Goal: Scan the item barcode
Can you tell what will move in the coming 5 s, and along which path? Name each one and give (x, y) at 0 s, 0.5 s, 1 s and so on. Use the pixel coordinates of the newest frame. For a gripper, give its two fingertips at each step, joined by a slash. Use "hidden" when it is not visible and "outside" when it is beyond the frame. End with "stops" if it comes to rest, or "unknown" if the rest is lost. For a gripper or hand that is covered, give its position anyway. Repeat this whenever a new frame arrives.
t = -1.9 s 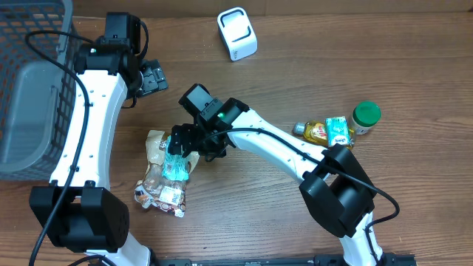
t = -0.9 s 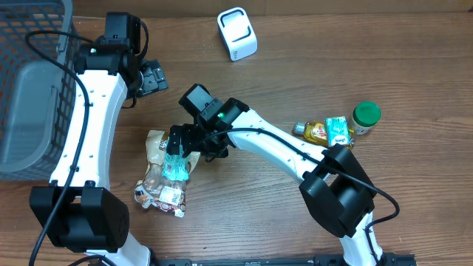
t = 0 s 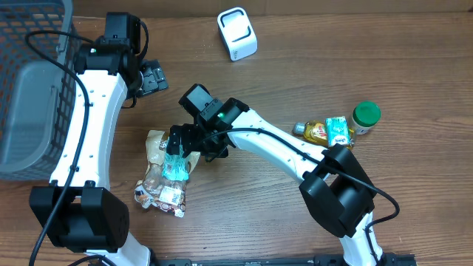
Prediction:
teal snack packet: (176, 158) (176, 158) (176, 158) (176, 158) (176, 158) (177, 158) (179, 159) (187, 152) (218, 143) (232, 151) (234, 154)
robot's right gripper: (171, 152)/(204, 153) (171, 152)/(204, 153) (170, 152)/(204, 153) (168, 154)/(200, 157) (167, 157)/(191, 160) (174, 163)/(192, 167) (185, 166)/(185, 166) (192, 161)/(192, 161) (226, 147)/(226, 147) (229, 140)/(253, 143) (240, 141)/(246, 142)

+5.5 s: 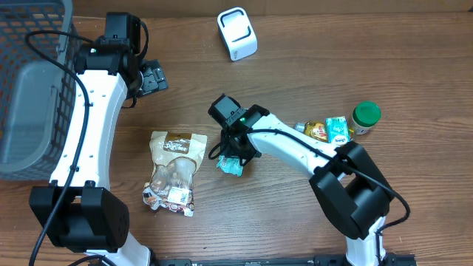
robot's right gripper: (233, 152)/(239, 153) (235, 150)/(243, 151) (230, 142)/(234, 142) (231, 147)/(235, 148) (222, 134)/(229, 134) (216, 121)/(228, 121) (235, 128)/(249, 127) (261, 146)/(279, 147) (257, 165)/(275, 166) (264, 159)/(283, 161) (245, 140)/(263, 144)

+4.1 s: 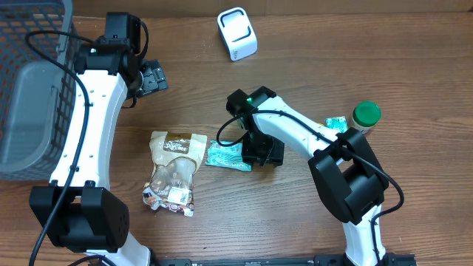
robot's right gripper: (256, 165)/(274, 166) (260, 153)/(279, 155) (245, 141)/(263, 144) (239, 146)/(259, 149) (236, 149)/(257, 151) (235, 150)/(256, 152) (236, 150)/(258, 152) (238, 153)/(256, 157) (237, 154)/(243, 155) (239, 154)/(240, 154) (240, 154)/(240, 154)

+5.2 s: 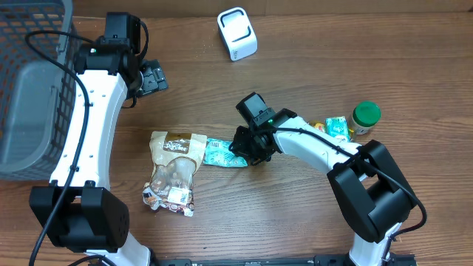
teal snack packet: (225, 153) (225, 153) (225, 153) (225, 153) (233, 146) (237, 135) (242, 66) (242, 14) (235, 17) (235, 22) (243, 23)
robot's right gripper: (240, 154)/(240, 154) (240, 154)/(240, 154) (240, 154)/(240, 154) (239, 154)/(240, 154) (248, 150)/(248, 150) (246, 139)/(247, 139) (259, 55)/(259, 55) (250, 9)/(250, 9) (235, 16)/(235, 16) (236, 24)/(236, 24) (246, 22)/(246, 22)

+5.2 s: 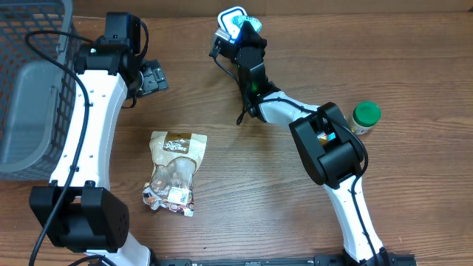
teal snack packet: (246, 24) (246, 27) (249, 24) (259, 118) (256, 152) (255, 152) (252, 151) (252, 150) (253, 149) (286, 139) (296, 137)
yellow bottle with silver cap: (324, 134) (324, 134) (324, 134) (324, 134) (324, 134) hidden (324, 134) (324, 134) (324, 134) (332, 133) (336, 132)
small teal tissue pack: (337, 131) hidden (337, 131) hidden hidden (337, 131) (337, 131) (337, 131) (337, 131) (343, 133) (347, 135)
robot's right gripper: (247, 26)/(247, 26) (243, 20)/(243, 20) (251, 25)/(251, 25) (267, 113)/(267, 113) (279, 131)/(283, 130) (252, 160)/(252, 160) (244, 178)/(244, 178) (244, 166)/(244, 166) (256, 148)/(256, 148) (277, 134)/(278, 135) (271, 133)/(283, 135)

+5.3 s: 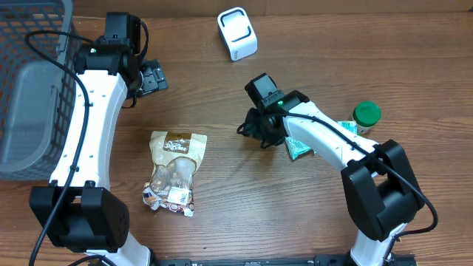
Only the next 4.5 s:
robot's right gripper: (247, 132)/(263, 137) (215, 146)/(247, 152) (215, 146)/(248, 152) (215, 146)/(248, 152) (215, 146)/(248, 152) (215, 146)/(248, 152) (215, 146)/(248, 152) (212, 142)/(244, 147) (211, 142)/(244, 148) (209, 144)/(240, 150)

